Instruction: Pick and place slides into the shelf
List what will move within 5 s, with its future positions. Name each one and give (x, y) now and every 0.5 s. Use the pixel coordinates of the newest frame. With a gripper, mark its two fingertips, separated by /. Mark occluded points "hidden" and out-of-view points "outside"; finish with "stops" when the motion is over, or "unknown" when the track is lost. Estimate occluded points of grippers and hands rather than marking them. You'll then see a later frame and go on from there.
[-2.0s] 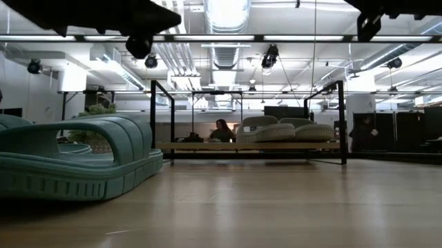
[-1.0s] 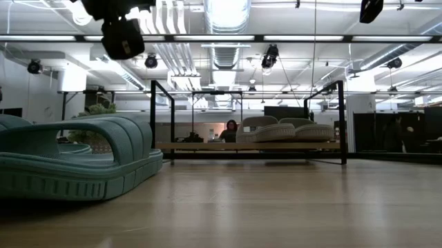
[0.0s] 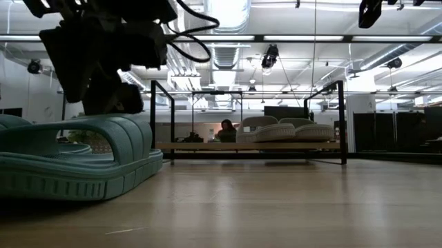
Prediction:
green slide: (73, 158) (73, 158) (75, 156) (85, 149) (152, 95) (205, 57) (210, 63) (205, 77) (191, 109) (190, 112) (188, 115)
robot's left gripper: (91, 117)/(75, 96) (92, 116)/(74, 91) (84, 123)/(69, 103) (78, 112)/(77, 112) (139, 49)/(139, 49) (181, 36)/(181, 36) (197, 47)/(197, 47) (194, 61)/(194, 61) (183, 90)/(183, 90) (183, 94)/(183, 94) (178, 89)/(178, 89)

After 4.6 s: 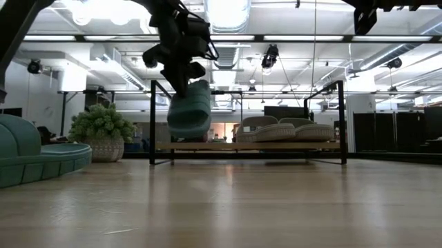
green slide: (190, 112) (188, 116) (186, 120) (184, 124) (183, 127) (181, 130) stops
robot's left gripper: (182, 94)/(182, 94) (177, 90)/(177, 90) (177, 105)/(177, 105) (179, 109)/(179, 109) (180, 109)/(180, 109) (181, 111)/(178, 109) (186, 110)/(183, 108) (200, 61)/(198, 59) (186, 16)/(185, 13) (155, 22)/(153, 19) (124, 9)/(121, 6)
robot's right gripper: outside outside outside outside outside outside outside outside outside (323, 3)/(323, 3) (322, 4)/(322, 5)

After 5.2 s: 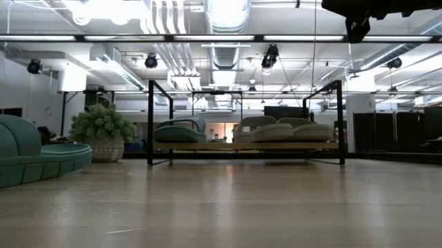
robot's left gripper: outside (1, 4)/outside outside outside outside outside outside outside outside outside outside
robot's right gripper: (322, 4)/(322, 4) (322, 6)/(322, 6) (322, 6)/(322, 6) (322, 6)/(322, 6) (322, 5)/(322, 5) (322, 5)/(322, 5) (322, 6)/(322, 6) (322, 8)/(322, 8) (323, 16)/(323, 16) (324, 18)/(324, 18) (324, 20)/(324, 20)

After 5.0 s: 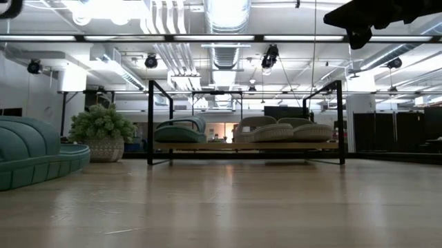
green slide: (32, 154) (32, 155) (36, 156) (40, 156) (36, 145) (59, 107) (120, 84) (180, 65) (221, 67) (234, 77) (234, 93)
robot's left gripper: outside outside outside outside outside (62, 90)/(62, 91) (124, 62)/(124, 62) (179, 51)/(179, 51) (217, 54)/(217, 54) (225, 66)/(225, 66) (228, 82)/(228, 82)
robot's right gripper: (324, 20)/(324, 20) (324, 19)/(324, 20) (324, 18)/(324, 18) (324, 18)/(324, 18) (324, 18)/(324, 18) (324, 18)/(324, 18) (324, 18)/(324, 18) (321, 20)/(321, 20) (322, 13)/(322, 13) (325, 9)/(325, 9) (325, 10)/(325, 10)

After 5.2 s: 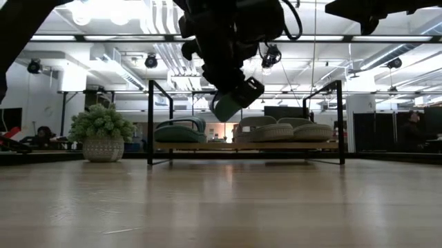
green slide: (231, 101) (223, 112) (219, 117) (219, 120) (222, 122) (224, 122) stops
robot's left gripper: (225, 88)/(225, 88) (215, 100)/(215, 100) (213, 107)/(213, 107) (212, 108)/(216, 112) (210, 102)/(224, 113) (214, 89)/(228, 101) (215, 102)/(227, 113) (210, 76)/(221, 84) (201, 44)/(214, 46) (189, 12)/(202, 5) outside
robot's right gripper: (325, 10)/(325, 10) (325, 10)/(325, 10) (325, 10)/(325, 10) (325, 10)/(325, 10) (325, 10)/(325, 10) (325, 10)/(325, 10) (325, 10)/(325, 10) (325, 11)/(325, 11) (312, 31)/(312, 34) (283, 45)/(288, 47) (252, 95)/(255, 90)

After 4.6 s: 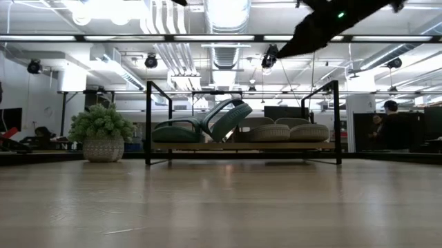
robot's left gripper: (185, 4)/outside outside outside outside outside outside stops
robot's right gripper: (277, 56)/(282, 54) (252, 100)/(253, 95) (260, 117)/(259, 112) (258, 123)/(258, 119) (262, 119)/(262, 119) (266, 117)/(266, 117) (268, 116)/(268, 115) (274, 118)/(274, 113) (273, 93)/(275, 91) (273, 98)/(272, 96) (272, 120)/(272, 116)

